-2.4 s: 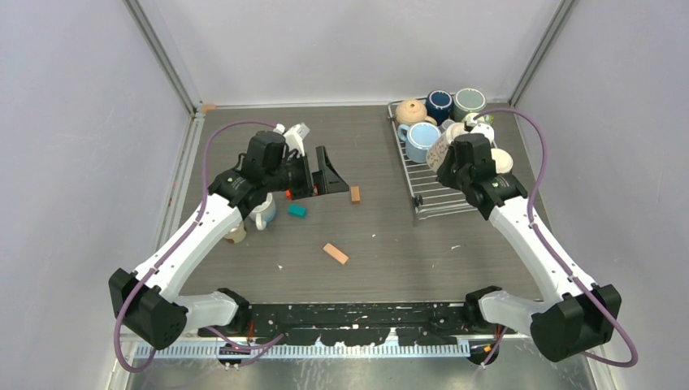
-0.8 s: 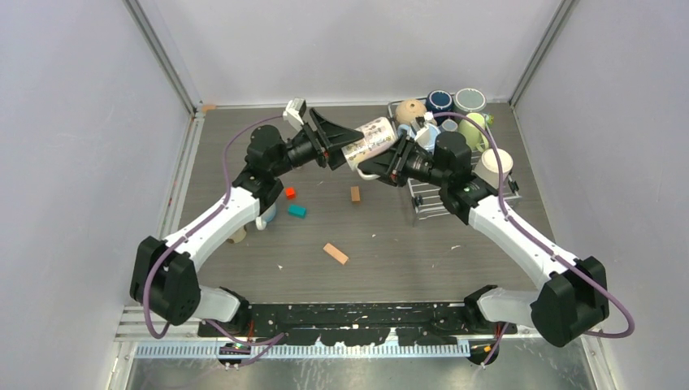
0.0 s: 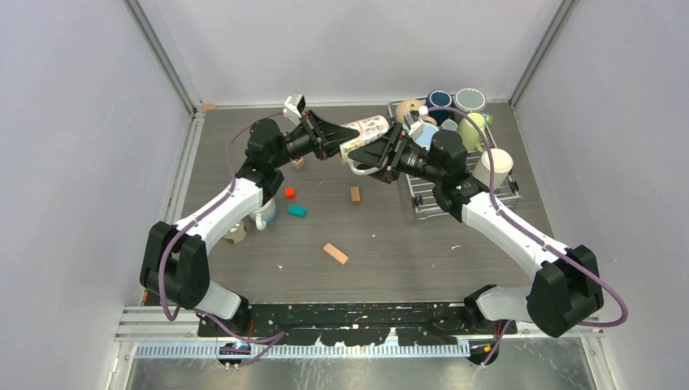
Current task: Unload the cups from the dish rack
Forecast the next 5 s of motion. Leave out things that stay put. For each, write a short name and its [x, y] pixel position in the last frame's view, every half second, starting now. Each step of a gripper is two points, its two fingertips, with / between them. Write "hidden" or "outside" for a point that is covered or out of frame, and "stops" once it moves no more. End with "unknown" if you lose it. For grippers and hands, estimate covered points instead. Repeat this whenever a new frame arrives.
floral mug with orange interior: [364, 139] [340, 144] [323, 172] [316, 176] [309, 176] [299, 181] [289, 179] stops
robot's left gripper: [358, 134]/[358, 132] [338, 139]/[340, 137] [328, 171]/[331, 170] [326, 172]/[329, 172] [321, 173]/[324, 173] [310, 181]/[313, 182] [298, 178]/[301, 178] [297, 178]/[300, 178] [298, 177]/[302, 178] [296, 170]/[310, 170] [284, 160]/[316, 159]
robot's right gripper: [350, 154]/[358, 166] [365, 170]/[383, 180] [378, 176]/[402, 185] [385, 179]/[410, 188] stops

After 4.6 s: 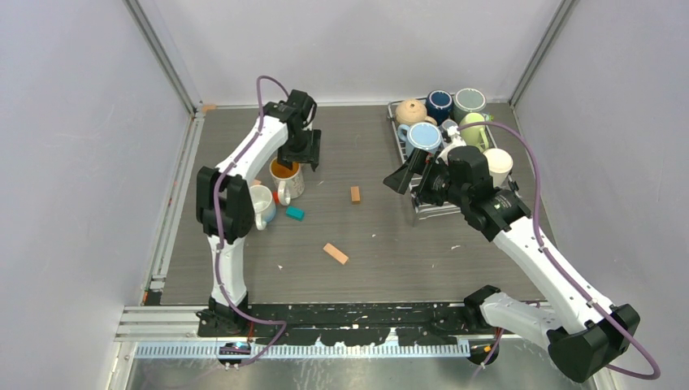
cream mug with dark handle: [493, 168] [493, 168] [493, 168] [493, 168] [493, 168] [492, 169] [485, 168] [474, 164] [467, 160] [467, 159] [458, 159]
robot's left gripper: [293, 168]/[314, 169] [286, 163]/[318, 163] [307, 189]/[338, 194] [312, 196]/[341, 202] stops
robot's right gripper: [386, 180]/[411, 189] [390, 173]/[417, 182] [423, 153]/[454, 167] [487, 141]/[515, 163] [501, 140]/[525, 163] [494, 141]/[515, 165] [481, 151]/[501, 174] [464, 149]/[484, 173] [454, 146]/[475, 169] [483, 124]/[503, 149] [467, 131]/[486, 154]

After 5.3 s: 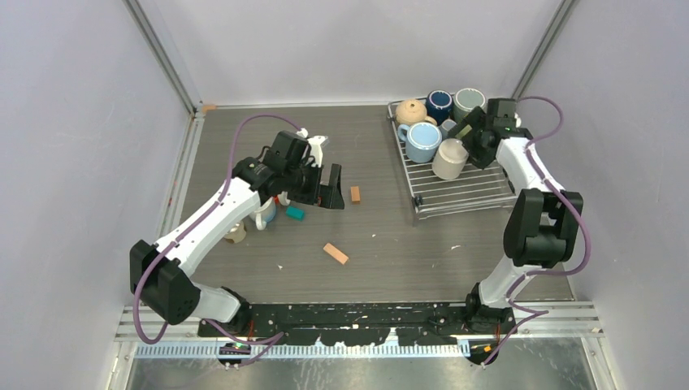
cream mug with dark handle: [450, 159] [434, 165] stops
robot's right gripper: [448, 137]/[468, 159] [437, 136]/[459, 157] [431, 124]/[453, 140] [428, 136]/[449, 153] [431, 141]/[454, 159] [431, 150]/[451, 169] [427, 158]/[448, 177] [421, 169]/[447, 182] [424, 178]/[446, 185] [429, 180]/[439, 183] [427, 180]/[438, 182]

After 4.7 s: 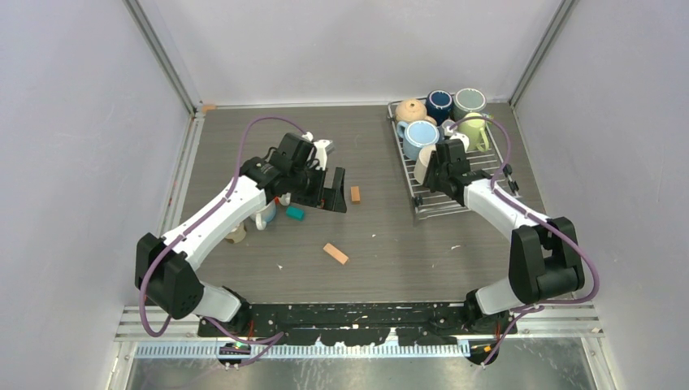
cream mug with dark handle: [431, 165] [431, 165] [432, 165] [434, 164] [437, 162] [435, 156] [402, 150] [375, 141] [365, 132] [358, 125] [355, 125]
robot's left gripper: [318, 204]/[346, 209] [318, 205]/[346, 210] [318, 205]/[346, 210] [319, 205]/[346, 210] [319, 205]/[347, 211] [325, 196]/[354, 198] [335, 166]/[359, 157] [341, 151]/[354, 133] [345, 144]/[352, 125] [351, 128]/[350, 115] [350, 122]/[349, 115]
robot's right gripper: [427, 180]/[438, 182] [427, 181]/[438, 182] [427, 185]/[437, 186] [430, 186]/[435, 186] [432, 189]/[437, 189] [435, 178]/[440, 179] [398, 172]/[403, 173] [367, 166]/[371, 167] [357, 156]/[360, 158] [347, 151]/[350, 153] [342, 148]/[343, 150]

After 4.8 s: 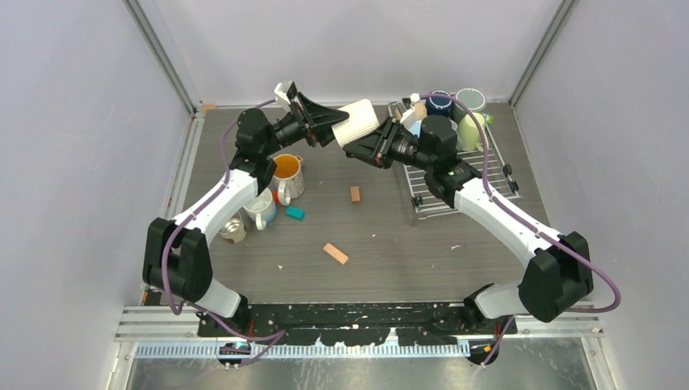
cream mug with dark handle: [355, 123] [355, 128] [349, 135] [336, 152] [327, 164] [323, 164] [320, 167] [317, 167] stops
robot's left gripper: [351, 124]/[349, 114] [350, 120]/[349, 118] [350, 129]/[351, 127] [342, 148]/[345, 147] [337, 162]/[340, 162] [333, 166]/[336, 166] [331, 168]/[334, 169] [327, 168]/[329, 168] [320, 155]/[337, 158] [319, 145]/[349, 149] [315, 175]/[346, 182]
robot's right gripper: [344, 148]/[346, 151] [341, 148]/[342, 151] [356, 155]/[373, 167] [379, 162]/[404, 174] [385, 163]/[410, 176] [387, 166]/[413, 179] [387, 166]/[413, 179] [387, 166]/[413, 179] [388, 165]/[414, 178] [393, 162]/[422, 175] [402, 156]/[433, 169]

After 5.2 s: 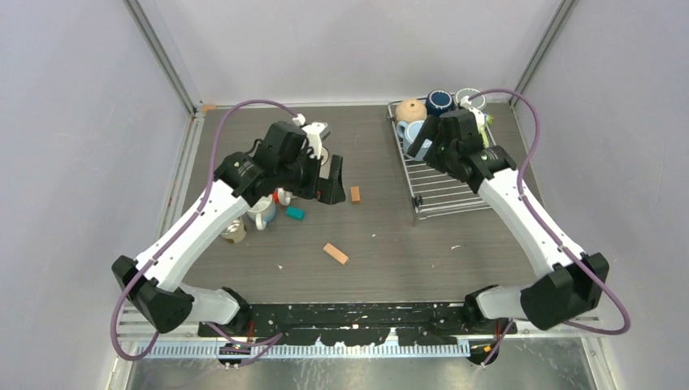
robot's left gripper: [313, 188]/[344, 196] [313, 205]/[342, 214] [320, 207]/[348, 217] [321, 208]/[349, 218] [321, 210]/[349, 220] [322, 210]/[350, 220] stops
robot's right gripper: [411, 149]/[440, 164] [437, 122]/[464, 139] [457, 103]/[484, 119] [461, 105]/[487, 120] [460, 117]/[485, 132] [458, 133]/[482, 149] [463, 139]/[480, 151] [465, 147]/[475, 154] [464, 152]/[472, 156] [463, 155]/[469, 158] [466, 158]/[470, 160]

